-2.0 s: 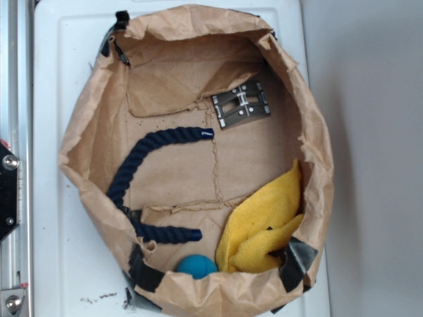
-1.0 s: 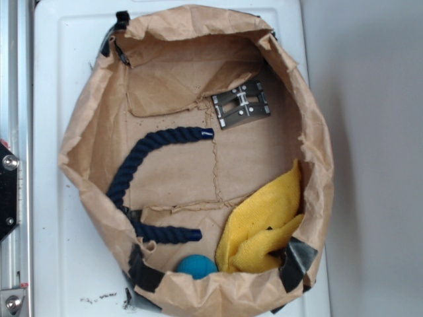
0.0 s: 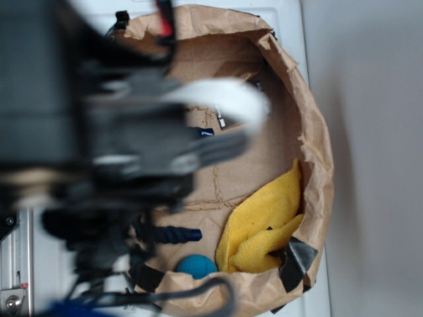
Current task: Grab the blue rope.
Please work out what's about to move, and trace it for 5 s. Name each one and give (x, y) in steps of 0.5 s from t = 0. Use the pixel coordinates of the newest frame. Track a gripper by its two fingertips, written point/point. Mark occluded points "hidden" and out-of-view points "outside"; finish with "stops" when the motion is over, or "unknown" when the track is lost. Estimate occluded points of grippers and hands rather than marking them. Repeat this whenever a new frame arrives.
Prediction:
black robot gripper: (109, 221)/(142, 149) (130, 209)/(164, 139) (150, 196)/(186, 129) (159, 192)/(195, 125) (162, 196)/(192, 130) (164, 209)/(188, 144) (162, 222)/(186, 157) (160, 233)/(184, 169) (157, 234)/(180, 175) (155, 235)/(179, 177) (153, 235)/(177, 177)

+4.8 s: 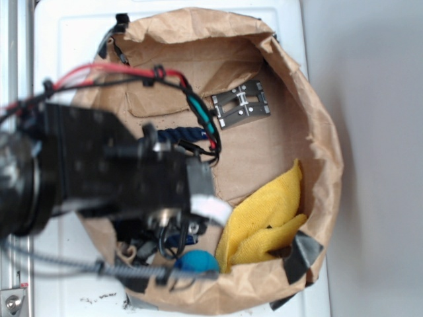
dark blue rope: (152, 187) (152, 186) (152, 187) (153, 188) (153, 189) (154, 189) (154, 189) (158, 189) (165, 189) (163, 189) (158, 189)
black robot gripper: (151, 235)/(175, 178) (156, 235)/(180, 177) (155, 236)/(179, 178) (156, 238)/(178, 180) (159, 239)/(180, 181) (163, 238)/(184, 180) (165, 241)/(185, 183) (173, 250)/(189, 193) (188, 258)/(196, 205) (183, 258)/(193, 203) (172, 243)/(187, 187)

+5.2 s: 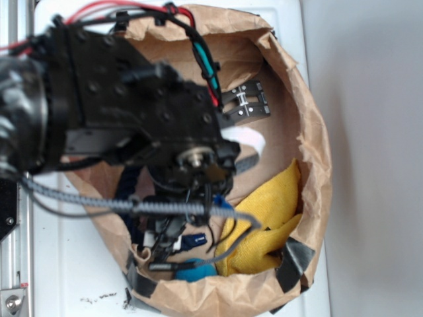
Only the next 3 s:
black robot gripper: (167, 236)/(185, 180) (178, 193)/(193, 137) (194, 173)/(205, 122) (192, 158)/(198, 126) (190, 146)/(193, 129) (188, 144)/(191, 128) (187, 160)/(190, 142)

